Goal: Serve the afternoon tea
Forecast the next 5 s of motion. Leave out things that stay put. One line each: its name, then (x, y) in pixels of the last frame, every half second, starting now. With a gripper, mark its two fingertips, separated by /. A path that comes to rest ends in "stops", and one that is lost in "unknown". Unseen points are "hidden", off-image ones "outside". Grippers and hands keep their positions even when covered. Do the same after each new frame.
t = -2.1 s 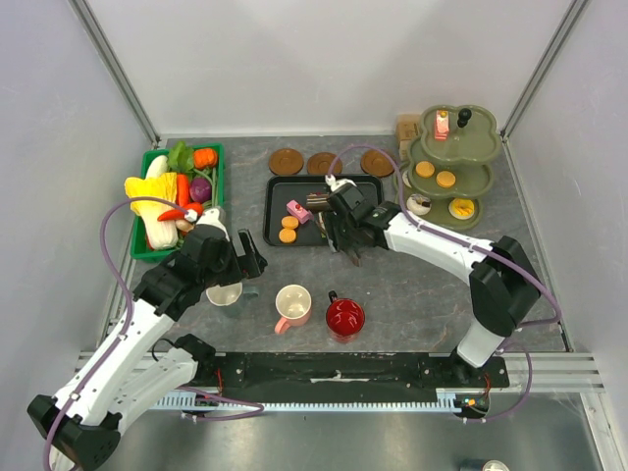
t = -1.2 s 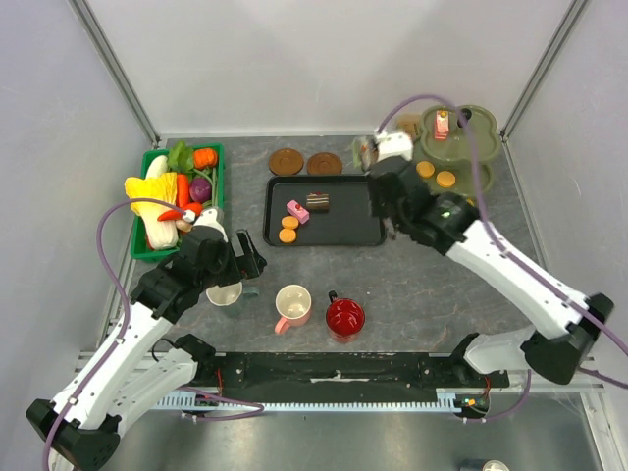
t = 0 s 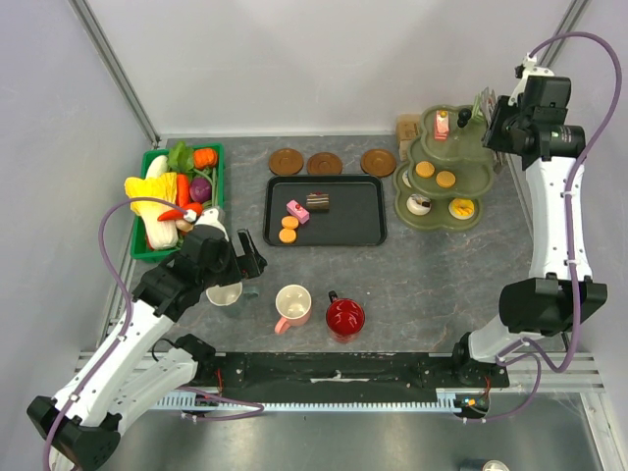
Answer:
metal tongs: (494, 131) (495, 137) (495, 129) (404, 141) (354, 176) (344, 200) (347, 200) (347, 198) (348, 185) (377, 162) (454, 142)
chocolate cake slice: (318, 202) (318, 202) (318, 202) (318, 202) (318, 202) (318, 202) (318, 200) (319, 199) (322, 183) (348, 138) (444, 108)
robot's right gripper: (486, 138)/(497, 140) (484, 145)/(502, 149) (491, 139)/(511, 143) (399, 143)/(416, 134) (354, 201)/(360, 181) (363, 199)/(365, 179) (362, 203)/(363, 184) (357, 203)/(359, 188) (355, 195)/(358, 182) (370, 178)/(380, 170) (460, 138)/(473, 139)

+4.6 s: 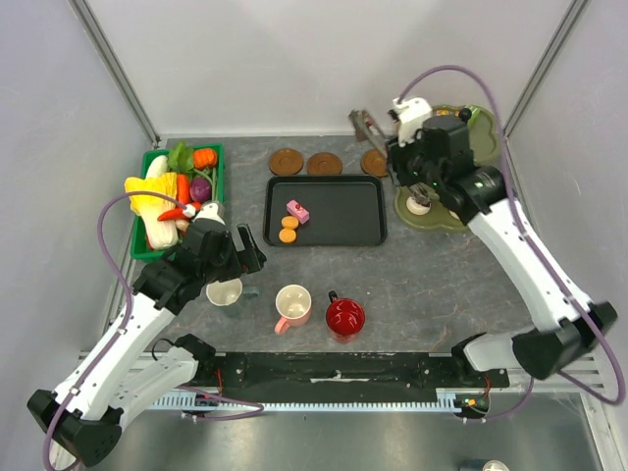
metal tongs: (391, 157) (481, 136) (491, 149) (484, 159) (491, 147) (481, 145) (400, 144) (361, 184) (328, 222) (323, 220) (334, 188)
chocolate cake slice: (361, 125) (479, 100) (490, 118) (477, 131) (466, 134) (465, 139) hidden hidden (466, 147) stops
pink cake slice: (297, 211) (297, 211) (297, 211) (297, 211) (297, 211) (297, 211) (297, 211) (297, 211) (297, 211) (298, 211) (310, 169)
robot's right gripper: (388, 165)/(400, 159) (484, 137)/(497, 140) (482, 158)/(494, 160) (473, 165)/(495, 169) (481, 153)/(504, 158) (473, 149)/(497, 153) (398, 154)/(416, 147) (342, 215)/(358, 204) (326, 233)/(342, 220) (320, 228)/(332, 219) (330, 204)/(340, 197)

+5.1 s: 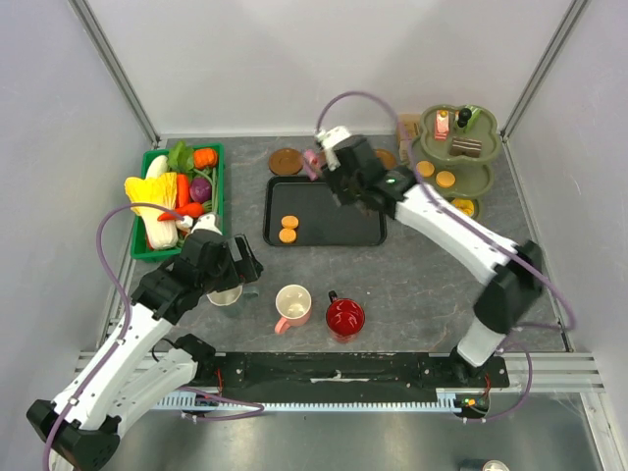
metal tongs: (336, 184) (488, 118) (503, 139) (494, 149) (497, 140) (403, 157) (343, 209) (329, 227) (322, 228) (316, 228) (322, 224)
pink cake slice: (312, 164) (490, 80) (500, 108) (489, 115) stops
robot's right gripper: (337, 192)/(347, 185) (485, 127)/(499, 129) (495, 146)/(511, 149) (485, 154)/(502, 157) (487, 148)/(506, 152) (405, 154)/(420, 149) (339, 229)/(348, 217) (328, 240)/(340, 226) (323, 239)/(336, 224) (316, 241)/(328, 226) (324, 232)/(337, 218)

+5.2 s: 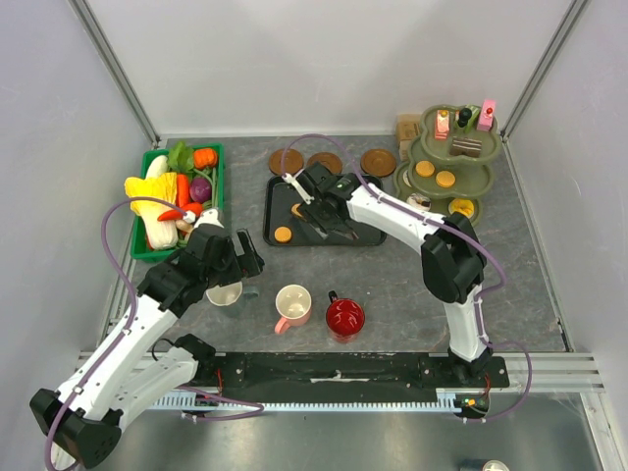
metal tongs: (325, 223) (327, 221) (336, 213) (360, 205) (416, 212) (448, 222) (466, 211) (475, 193) (473, 182) (472, 183) (479, 204)
round orange biscuit: (299, 210) (302, 207) (311, 194) (337, 178) (403, 174) (440, 184) hidden hidden hidden hidden hidden
robot's right gripper: (326, 231)/(340, 218) (329, 231)/(341, 221) (329, 226)/(339, 219) (355, 207)/(367, 202) (415, 214)/(430, 213) (444, 230)/(459, 231) (464, 219)/(479, 221) (466, 201)/(480, 204) (464, 187)/(479, 191) (464, 183)/(483, 187) (470, 207)/(491, 213)

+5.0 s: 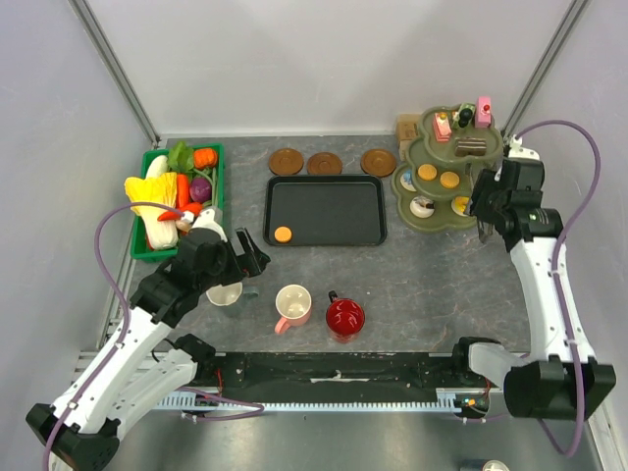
metal tongs: (481, 202) (461, 219) (405, 231) (323, 238) (303, 238) (300, 241) (307, 240) (316, 233) (312, 226) (312, 233) (315, 244)
round orange biscuit: (283, 235) (283, 235) (283, 235) (283, 235) (283, 235) (286, 234) (292, 233) stops
robot's left gripper: (238, 267)/(267, 258) (239, 273)/(269, 264) (240, 274)/(270, 265) (226, 266)/(256, 253) (221, 268)/(251, 254) (219, 270)/(249, 256) (216, 271)/(246, 257) (217, 272)/(247, 257) (219, 267)/(250, 253) stops
robot's right gripper: (470, 204)/(491, 210) (451, 226)/(471, 229) (397, 244)/(411, 240) (323, 251)/(337, 244) (293, 246)/(309, 238) (297, 252)/(313, 242) (310, 244)/(327, 235) (317, 237)/(334, 229) (310, 231)/(327, 222) (311, 243)/(327, 233) (314, 252)/(330, 241)

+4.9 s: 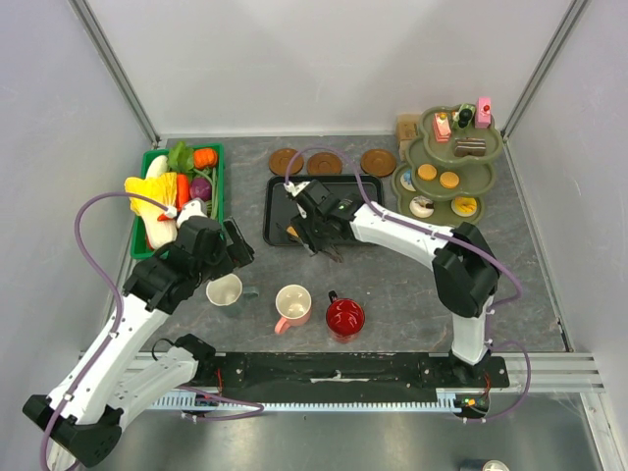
metal tongs: (315, 242) (317, 246) (320, 248) (321, 248) (324, 239) (328, 229) (366, 220) (424, 213) (458, 204) (470, 197) (469, 196)
round orange biscuit: (294, 233) (298, 233) (299, 232) (300, 231) (304, 221) (310, 209) (351, 193) (399, 182) hidden hidden hidden
robot's right gripper: (311, 249)/(327, 239) (316, 253)/(332, 242) (318, 256)/(334, 245) (321, 257)/(336, 247) (320, 253)/(333, 245) (325, 240)/(338, 233) (350, 223)/(364, 218) (421, 219)/(437, 218) (456, 214)/(472, 215) (467, 201)/(483, 204) (464, 206)/(485, 208)

